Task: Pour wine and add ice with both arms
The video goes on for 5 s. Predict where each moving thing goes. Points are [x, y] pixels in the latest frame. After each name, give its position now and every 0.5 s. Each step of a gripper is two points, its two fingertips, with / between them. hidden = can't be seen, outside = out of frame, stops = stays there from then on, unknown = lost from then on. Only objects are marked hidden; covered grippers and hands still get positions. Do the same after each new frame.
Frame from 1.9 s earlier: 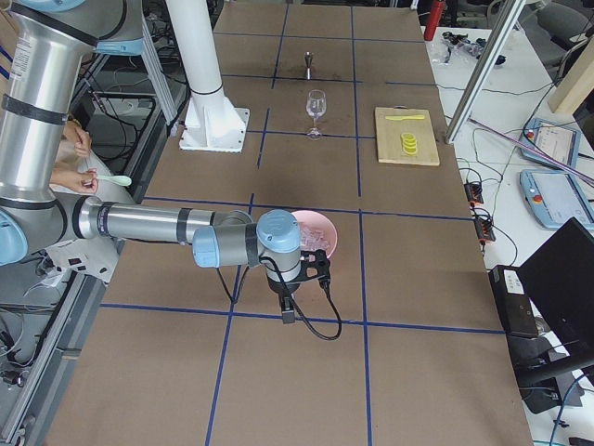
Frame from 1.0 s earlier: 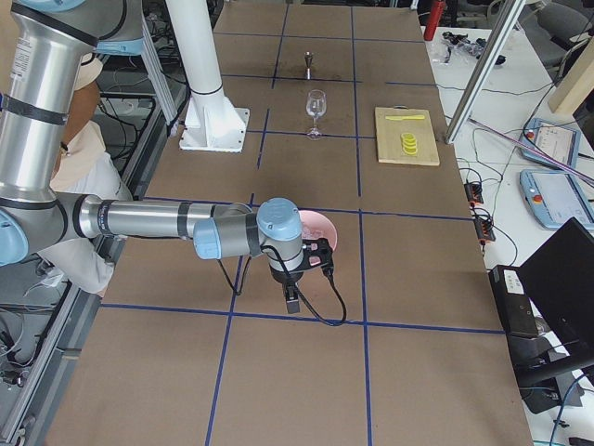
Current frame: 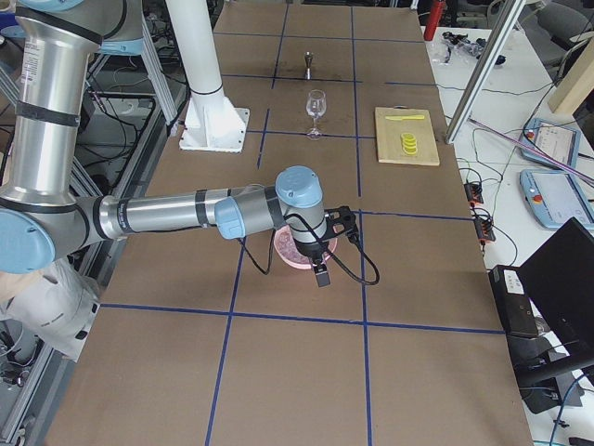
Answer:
robot's left gripper: outside outside outside [340, 4]/[331, 10] [333, 28]/[326, 34] [326, 36]/[320, 43] [317, 43]/[311, 51] [313, 53]/[308, 62] [313, 59]/[307, 68] [312, 62]/[307, 71] [311, 67]/[307, 73]

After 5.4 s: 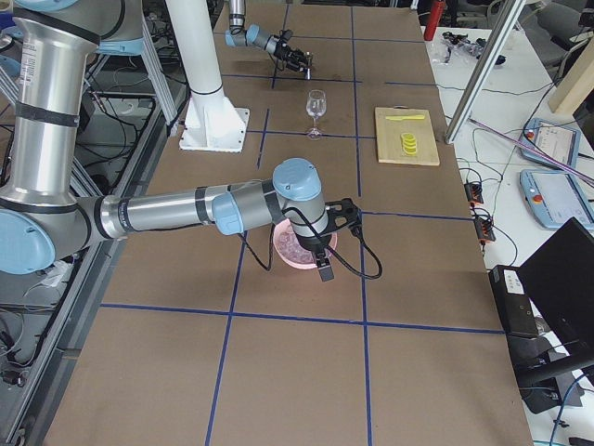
steel jigger: [308, 66] [308, 66] [308, 66] [309, 65] [310, 64] [311, 64] [317, 73] [318, 76] [319, 77] stops
robot's left gripper: [311, 67]/[307, 73] [310, 69]/[308, 72] [310, 69]/[309, 71] [311, 68]/[309, 70] [311, 65]/[309, 68] [314, 67]/[312, 69] [320, 75]/[318, 78] [322, 80]/[320, 84] [320, 80]/[318, 83] [325, 81]/[322, 84] [328, 82]/[326, 86]

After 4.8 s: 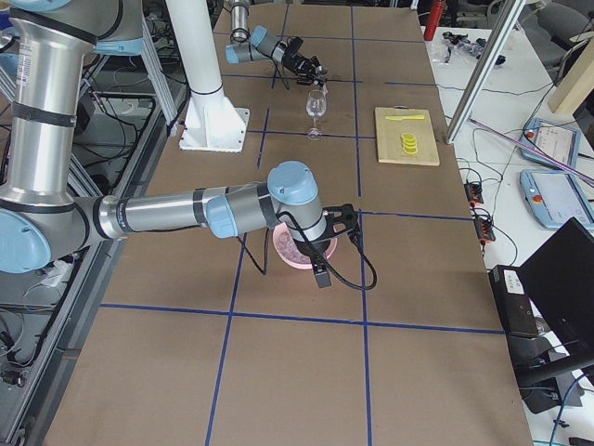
steel jigger: [322, 80] [324, 77] [325, 75] [326, 74] [327, 73] [328, 72] [328, 71] [328, 70] [326, 64] [325, 59] [323, 54]
robot's left gripper: [326, 83]/[324, 87] [330, 79]/[328, 83] [331, 78]/[328, 83] [332, 77]/[329, 82] [333, 75]/[331, 80] [333, 73]/[332, 78] [334, 71]/[332, 76] [333, 72]/[331, 76] [331, 71]/[330, 75] [329, 65]/[327, 70] [327, 54]/[326, 59]

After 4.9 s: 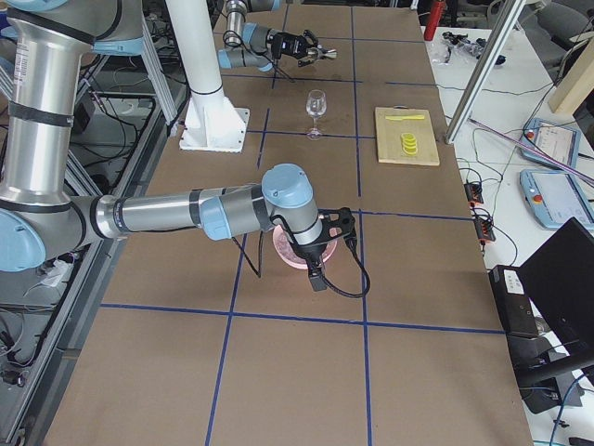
steel jigger: [323, 54] [322, 53] [320, 50] [316, 44] [311, 43] [307, 45] [308, 51] [308, 58] [309, 61] stops
robot's left gripper: [327, 54]/[326, 60] [326, 52]/[325, 57] [323, 51]/[322, 56] [319, 45]/[317, 49] [312, 42]/[309, 46] [311, 49]/[308, 51] [311, 55]/[309, 57] [310, 63]/[308, 64] [311, 64]/[309, 65] stops

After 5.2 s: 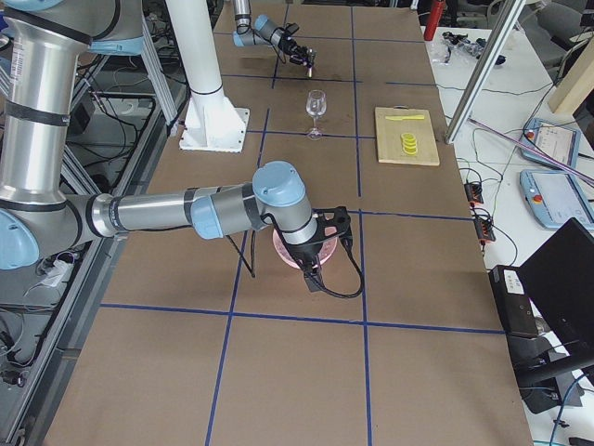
robot's left gripper: [313, 67]/[311, 69] [312, 68]/[310, 70] [312, 69]/[310, 71] [311, 69]/[309, 71] [311, 69]/[309, 71] [311, 69]/[309, 71] [312, 68]/[308, 72] [315, 59]/[307, 67] [318, 50]/[310, 58] [336, 34]/[327, 44] [365, 21]/[356, 34]

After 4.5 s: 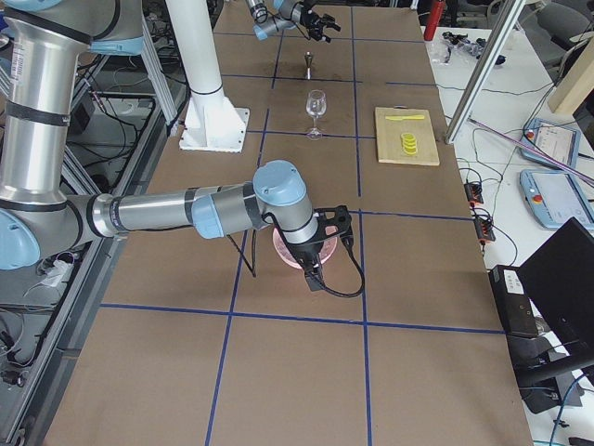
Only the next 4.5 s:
robot's left gripper: [338, 33]/[329, 44] [366, 20]/[358, 33] [372, 1]/[365, 13] outside/[356, 1] outside outside stops
robot's right gripper: [317, 254]/[321, 286] [316, 255]/[320, 287] [314, 256]/[319, 288] [312, 257]/[316, 289] [312, 254]/[316, 286] [314, 233]/[317, 265] [310, 209]/[315, 236] [307, 210]/[311, 234] [303, 228]/[307, 248] [299, 233]/[302, 249]

